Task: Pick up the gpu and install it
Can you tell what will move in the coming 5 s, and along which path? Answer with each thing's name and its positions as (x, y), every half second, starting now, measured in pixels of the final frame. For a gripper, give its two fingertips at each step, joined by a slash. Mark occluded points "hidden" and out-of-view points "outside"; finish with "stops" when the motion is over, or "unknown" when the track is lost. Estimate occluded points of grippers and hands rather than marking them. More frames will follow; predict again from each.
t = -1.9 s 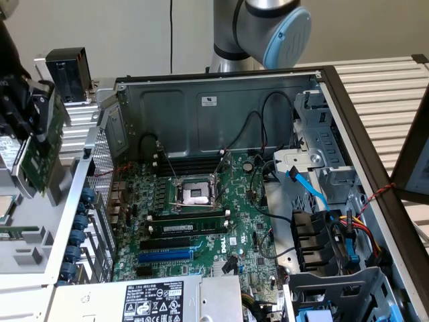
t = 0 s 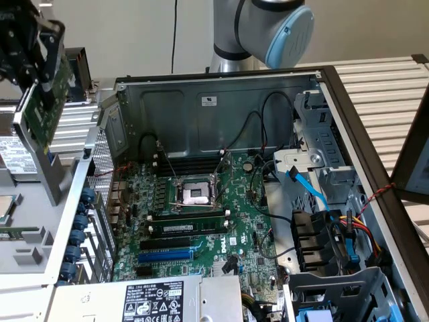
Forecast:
green graphics card with black fan: (46, 104) (54, 90) (62, 76) (69, 73) (76, 69) (83, 65) (90, 62) (107, 62) (123, 63) (139, 63) (156, 63)
black two-finger gripper: (38, 109)/(48, 109) (47, 94)/(57, 94) (55, 80)/(66, 79) (62, 75)/(73, 75) (70, 71)/(81, 70) (77, 67)/(89, 66) (84, 62)/(97, 62) (101, 63)/(113, 62) (117, 63)/(130, 62) (133, 64)/(147, 63) (149, 64)/(164, 63)

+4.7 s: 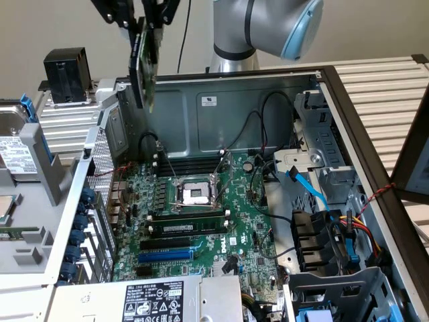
green graphics card with black fan: (145, 63) (162, 63) (174, 63) (180, 63) (185, 63) stops
black two-finger gripper: (139, 64)/(153, 63) (156, 64)/(171, 63) (168, 64)/(183, 63) (173, 64)/(188, 63) (178, 64)/(194, 63) (182, 64)/(198, 63) (182, 64)/(198, 63) (181, 64)/(197, 63) stops

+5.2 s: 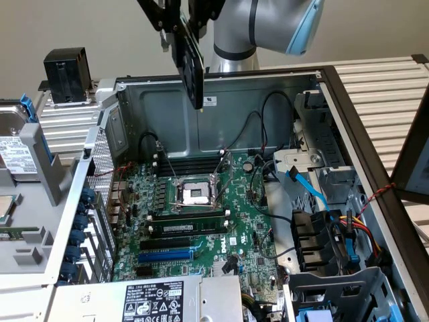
green graphics card with black fan: (188, 64) (186, 64) (184, 64) (183, 64) (181, 65) (179, 65) (177, 65) (175, 66) stops
black two-finger gripper: (180, 68)/(195, 63) (179, 69)/(194, 64) (178, 71)/(192, 65) (177, 73)/(191, 66) (176, 74)/(189, 67) (175, 76)/(188, 68) (175, 77)/(186, 69) (174, 79)/(185, 70) (174, 80)/(184, 71) stops

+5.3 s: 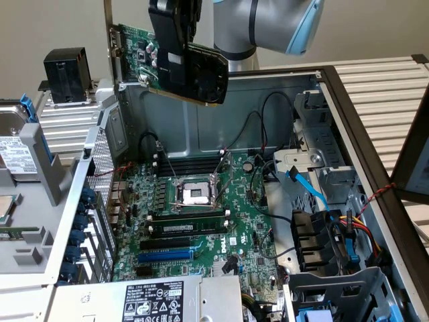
green graphics card with black fan: (172, 66) (172, 68) (174, 69) (175, 69) (176, 70) (175, 76) (174, 84) (173, 92) (172, 99) (171, 105) (170, 110)
black two-finger gripper: (176, 82)/(182, 74) (180, 84)/(184, 75) (185, 85)/(186, 77) (187, 86)/(187, 77) (187, 87)/(187, 78) (188, 92)/(187, 83) (187, 99)/(187, 90) (187, 106)/(186, 97) (186, 113)/(186, 104) (185, 118)/(185, 109) (185, 123)/(184, 114)

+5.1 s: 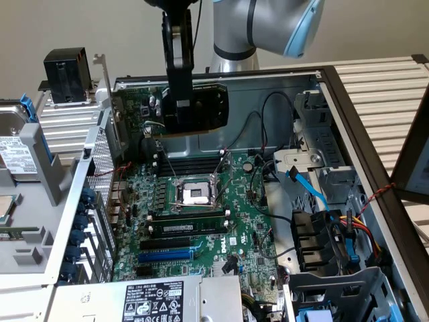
green graphics card with black fan: (170, 111) (167, 116) (165, 123) (164, 130) (165, 137) (165, 145) (164, 152) (164, 163) (165, 173) (165, 183) (163, 190)
black two-finger gripper: (184, 123)/(184, 115) (181, 128)/(180, 119) (179, 134)/(178, 125) (178, 141)/(177, 133) (178, 148)/(177, 140) (178, 156)/(177, 148) (177, 164)/(176, 156) (177, 174)/(176, 166) (176, 184)/(175, 177) (176, 195)/(175, 187) (174, 202)/(174, 194)

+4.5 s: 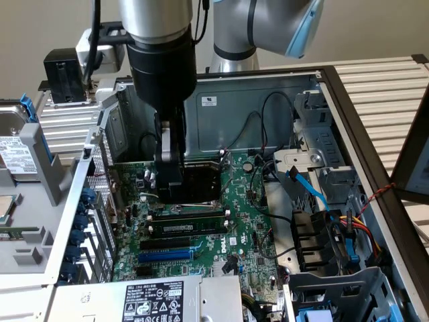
green graphics card with black fan: (165, 183) (163, 190) (162, 194) (161, 196) (159, 202) (158, 206) (158, 208) (158, 210) (158, 212) stops
black two-finger gripper: (176, 195)/(175, 187) (174, 202)/(174, 194) (172, 205)/(172, 198) (170, 208)/(170, 200) (168, 214)/(168, 206) (167, 219)/(167, 211) (167, 220)/(167, 213) (167, 222)/(167, 214) (167, 224)/(167, 217) stops

